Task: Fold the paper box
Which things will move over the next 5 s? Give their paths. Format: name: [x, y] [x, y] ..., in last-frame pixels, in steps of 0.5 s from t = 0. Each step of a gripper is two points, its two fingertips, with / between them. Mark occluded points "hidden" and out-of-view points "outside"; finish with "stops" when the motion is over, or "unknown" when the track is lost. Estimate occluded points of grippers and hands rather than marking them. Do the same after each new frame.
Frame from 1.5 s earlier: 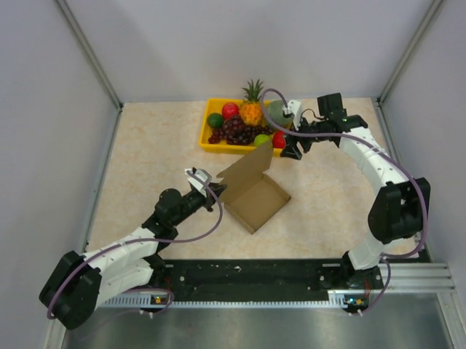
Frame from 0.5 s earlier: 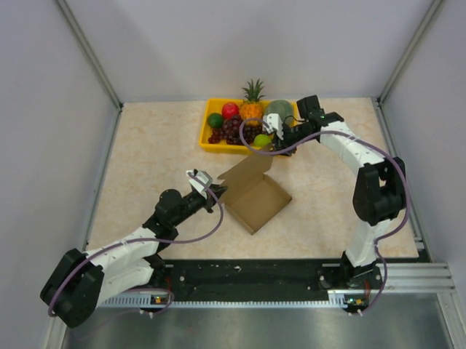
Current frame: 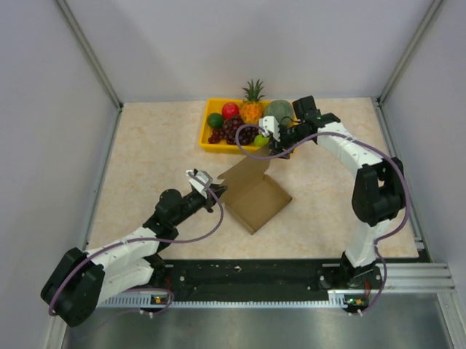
brown cardboard box: [255, 192] [253, 191] [251, 191] [248, 189] [242, 185] [241, 184] [241, 184] [241, 185] [240, 184] stops
robot's left gripper: [226, 186]/[226, 186] [226, 186]/[226, 186] [226, 185]/[226, 185] [214, 183]/[225, 189] [186, 173]/[204, 174] [202, 159]/[214, 171] [202, 150]/[209, 164] [207, 162]/[209, 168] [208, 167]/[208, 167] [206, 165]/[206, 165] [210, 165]/[210, 165]
robot's right gripper: [268, 157]/[268, 144] [268, 157]/[268, 150] [271, 153]/[271, 152] [271, 157]/[271, 157] [272, 161]/[272, 161] [272, 162]/[272, 162] [272, 162]/[272, 162] [271, 163]/[271, 162] [271, 163]/[271, 163] [266, 164]/[266, 164] [267, 172]/[267, 172]

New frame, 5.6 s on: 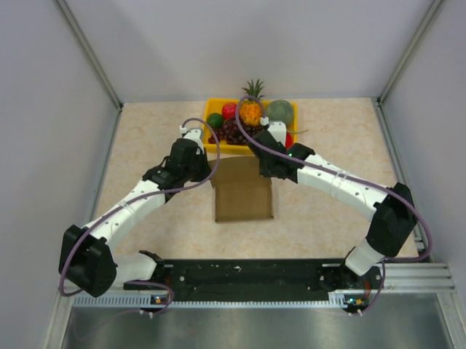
brown cardboard box: [242, 188] [240, 193] [239, 196] [239, 198] [239, 200] [238, 201] [237, 198] [234, 188] stops
robot's left gripper: [211, 171]/[211, 171] [212, 173]/[212, 173] [212, 179]/[212, 179] [213, 179]/[213, 179] [214, 183]/[214, 183] [223, 195]/[223, 195] [219, 201]/[230, 202] [174, 184]/[192, 181] [194, 164]/[207, 166] [200, 162]/[207, 165] [210, 164]/[210, 164]
robot's right gripper: [266, 169]/[267, 169] [266, 177]/[267, 177] [265, 181]/[266, 181] [264, 185]/[265, 185] [264, 192]/[265, 192] [260, 204]/[260, 204] [255, 198]/[256, 198] [265, 178]/[279, 176] [265, 171]/[276, 166] [265, 176]/[271, 172] [267, 175]/[267, 175]

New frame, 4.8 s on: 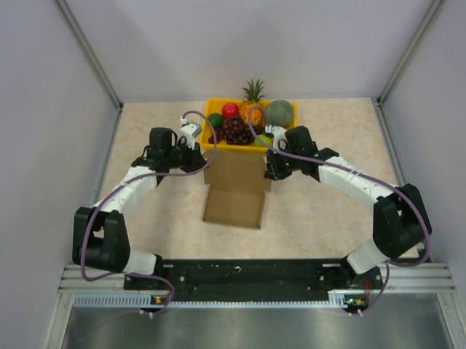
brown cardboard box: [236, 189] [237, 188] [238, 189] [237, 194] [237, 199] [236, 202] [247, 208] [250, 211] [250, 213] [250, 218] [249, 222]
robot's left gripper: [207, 164]/[208, 164] [210, 162]/[210, 162] [214, 163]/[214, 163] [211, 175]/[211, 175] [213, 182]/[213, 182] [214, 193]/[214, 193] [218, 195]/[218, 195] [219, 197]/[219, 197] [219, 198]/[219, 198] [219, 201]/[219, 201] [217, 218]/[224, 220]
robot's right gripper: [265, 176]/[266, 175] [266, 173]/[267, 173] [269, 172]/[269, 172] [267, 180]/[268, 180] [269, 187]/[269, 187] [268, 197]/[269, 197] [253, 223]/[270, 220] [275, 232]/[295, 227] [279, 170]/[289, 172] [230, 203]/[234, 204] [227, 210]/[231, 212]

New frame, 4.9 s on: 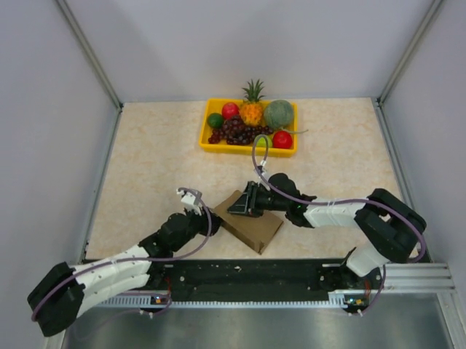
robot's left gripper: [217, 214]/[224, 216] [219, 233]/[223, 236] [224, 194]/[227, 194] [231, 212]/[232, 212] [234, 212]/[234, 212] [235, 212]/[235, 212] [235, 212]/[235, 212] [237, 214]/[238, 214] [238, 216]/[238, 216] [237, 217]/[238, 217] [230, 219]/[237, 221]
robot's right gripper: [227, 210]/[231, 211] [230, 210]/[233, 211] [234, 214]/[237, 214] [243, 216]/[250, 217] [265, 231]/[275, 235] [271, 233]/[284, 240] [267, 236]/[277, 242] [266, 232]/[273, 241] [269, 232]/[280, 237] [267, 240]/[276, 244] [269, 241]/[272, 243]

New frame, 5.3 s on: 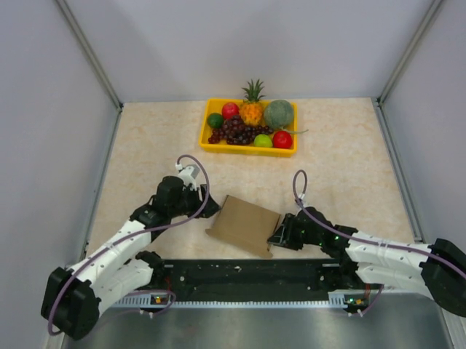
robot's left gripper: [208, 207]/[220, 208] [218, 219]/[220, 219] [214, 220]/[220, 221] [213, 223]/[221, 222] [215, 222]/[220, 222] [214, 235]/[219, 235] [207, 226]/[217, 223] [204, 232]/[215, 226] [210, 233]/[219, 226] [208, 239]/[218, 232] [213, 235]/[221, 228]
robot's right gripper: [268, 240]/[274, 242] [267, 239]/[273, 240] [267, 236]/[275, 236] [267, 235]/[276, 235] [267, 234]/[273, 235] [262, 221]/[271, 221] [265, 220]/[270, 220] [266, 218]/[269, 218] [268, 217]/[270, 218] stops

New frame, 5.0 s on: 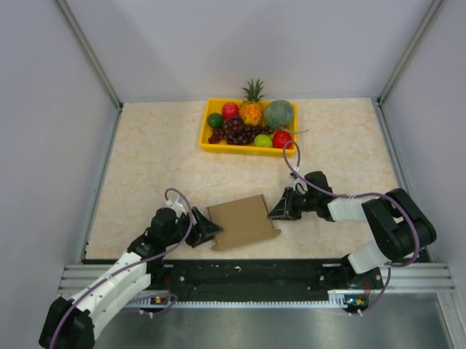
brown cardboard box: [241, 222] [241, 219] [242, 216] [243, 215] [243, 212] [243, 207] [245, 204] [242, 191] stops
robot's left gripper: [213, 236]/[222, 228] [214, 237]/[222, 229] [211, 241]/[220, 232] [216, 232]/[224, 223] [222, 222]/[224, 219] [221, 221]/[223, 216] [222, 219]/[222, 214] [222, 204]/[223, 197] [222, 206]/[223, 198] [223, 206]/[223, 198] [221, 208]/[223, 192]
robot's right gripper: [269, 216]/[271, 216] [270, 213]/[271, 214] [270, 211]/[272, 212] [270, 211]/[272, 212] [271, 209]/[277, 212] [276, 201]/[289, 207] [283, 198]/[300, 196] [260, 211]/[271, 181] [248, 212]/[249, 188] [243, 206]/[243, 194] [246, 206]/[246, 200]

